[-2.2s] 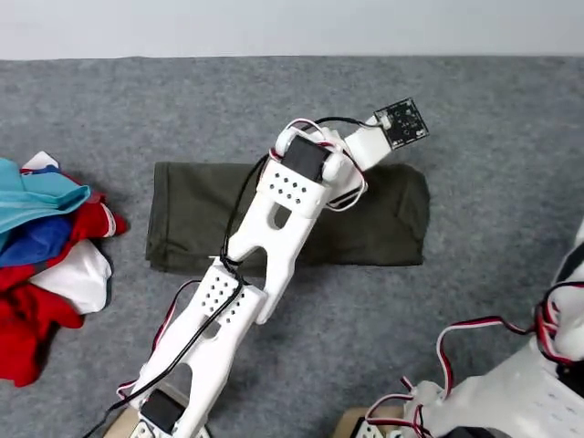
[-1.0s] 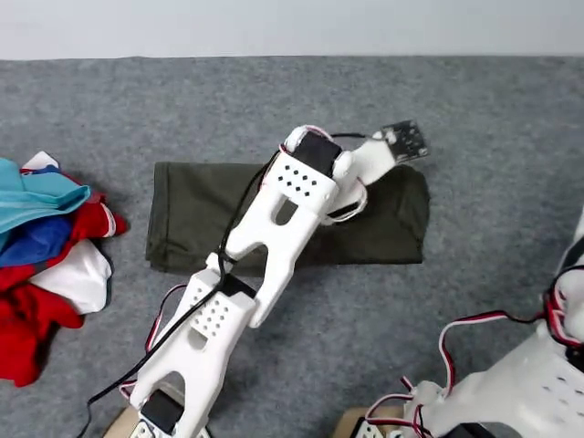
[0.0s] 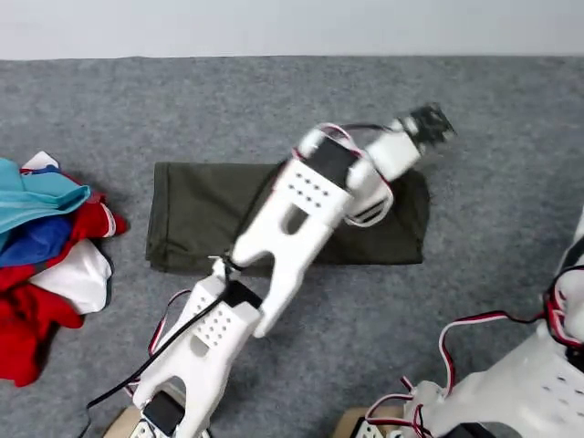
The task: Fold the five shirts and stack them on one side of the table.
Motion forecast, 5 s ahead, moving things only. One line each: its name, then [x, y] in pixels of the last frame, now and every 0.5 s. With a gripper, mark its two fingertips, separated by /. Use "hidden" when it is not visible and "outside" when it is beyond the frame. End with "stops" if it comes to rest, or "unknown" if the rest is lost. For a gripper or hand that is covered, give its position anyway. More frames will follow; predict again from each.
dark olive green shirt: [287, 216] [287, 216] [287, 216] [288, 216] [289, 216] [254, 210] [287, 214] [319, 216] [330, 219] stops
left gripper: [335, 223]/[341, 226] [208, 202]/[226, 197] [150, 218]/[176, 214] [152, 229]/[171, 230] [164, 230]/[172, 231] [135, 207]/[142, 208] [230, 203]/[237, 204] [331, 216]/[337, 219] [363, 215]/[372, 220] [330, 192]/[350, 202] [260, 177]/[280, 183]
right gripper: outside [553, 257]/[562, 260] [549, 257]/[558, 260] [546, 257]/[555, 260] [546, 257]/[555, 260] [546, 257]/[555, 260] [546, 257]/[555, 260] [554, 261]/[563, 264] [562, 264]/[571, 267] [561, 266]/[570, 269] [558, 268]/[567, 271]

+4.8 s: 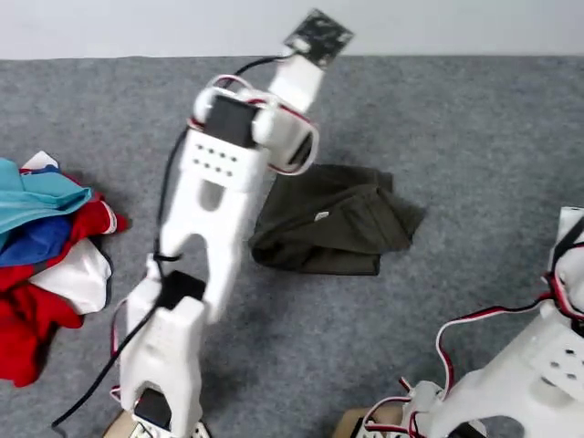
left gripper: [267, 164]/[291, 172] [249, 197]/[265, 201] [262, 205]/[275, 209] [276, 213]/[285, 216] [285, 223]/[293, 226] [279, 239]/[289, 244] [272, 255]/[285, 261] [185, 221]/[201, 225] [116, 217]/[128, 219] [60, 213]/[70, 213] [61, 212]/[71, 212]
right gripper: [560, 266]/[569, 269] [555, 271]/[564, 274] [551, 274]/[560, 276] [548, 276]/[557, 279] [544, 278]/[553, 281] [540, 279]/[549, 282] [536, 280]/[545, 283] [466, 269]/[479, 271] [416, 249]/[435, 249] [377, 232]/[397, 232] [375, 229]/[383, 229]

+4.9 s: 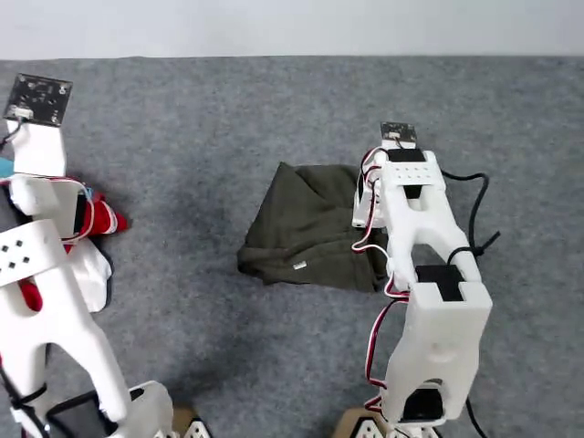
dark olive green shirt: [323, 228] [322, 224] [328, 222] [333, 221] [338, 220] [338, 220] [337, 218] [337, 211] [341, 206] stops
left gripper: [61, 212]/[71, 212] [61, 212]/[71, 212] [61, 212]/[72, 212] [62, 212]/[72, 212] [62, 213]/[72, 213] [62, 213]/[72, 213] [62, 213]/[72, 213] [62, 213]/[72, 213] [62, 213]/[72, 213] [66, 222]/[76, 222] [63, 231]/[73, 231]
right gripper: [376, 232]/[384, 232] [370, 216]/[378, 216] [381, 213]/[394, 213] [392, 209]/[410, 210] [399, 206]/[420, 207] [393, 207]/[410, 208] [391, 200]/[399, 200] [381, 172]/[389, 171] [389, 160]/[398, 160] [393, 158]/[407, 158] [362, 165]/[377, 164]

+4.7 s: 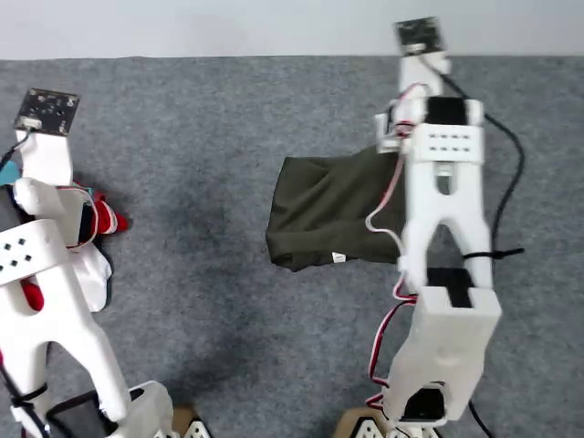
left gripper: [69, 228]/[79, 228] [59, 233]/[69, 233] [49, 237]/[59, 237] [45, 239]/[55, 239] [86, 212]/[96, 213] [100, 203]/[110, 204] [102, 209]/[112, 210] [100, 210]/[110, 211] [83, 229]/[93, 229] [59, 264]/[68, 262] [35, 299]/[44, 296]
right gripper: [390, 157]/[407, 157] [343, 170]/[356, 168] [296, 184]/[306, 179] [292, 176]/[303, 171] [343, 180]/[353, 176] [359, 171]/[369, 168] [308, 178]/[317, 174] [286, 169]/[297, 163] [290, 177]/[304, 171] [293, 207]/[308, 200] [296, 236]/[313, 230]

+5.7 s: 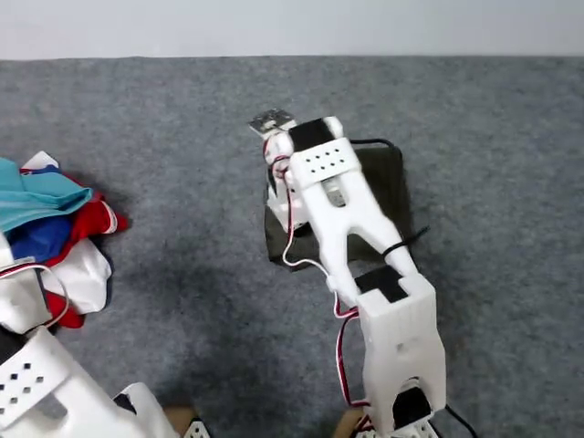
dark olive green shirt: [338, 206] [338, 209] [338, 209] [338, 209] [338, 209] [338, 209] [339, 209] [373, 204] [408, 199] [425, 193] [429, 187]
left gripper: [36, 301]/[46, 297] [36, 301]/[46, 297] [36, 301]/[46, 297] [39, 302]/[48, 298] [42, 302]/[51, 298] [49, 296]/[58, 293] [59, 287]/[68, 284] stops
right gripper: [295, 239]/[304, 236] [290, 249]/[301, 245] [336, 227]/[352, 224] [351, 228]/[368, 224] [365, 229]/[384, 224] [368, 231]/[384, 227] [361, 233]/[374, 230] [405, 215]/[415, 211] [448, 197]/[455, 193] [464, 179]/[475, 177] [452, 166]/[471, 170]

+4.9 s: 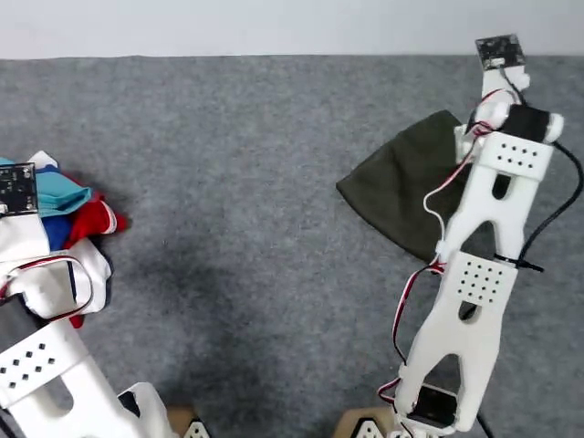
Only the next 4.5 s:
dark olive green shirt: [429, 187] [429, 187] [431, 186] [434, 184] [464, 199] [516, 243] [530, 257] stops
right gripper: [462, 165]/[480, 167] [413, 171]/[435, 181] [415, 181]/[433, 190] [426, 187]/[436, 193] [472, 207]/[480, 212] [538, 247]/[545, 253] [554, 247]/[564, 255] [539, 231]/[553, 242] [526, 239]/[538, 249] [512, 248]/[524, 256]

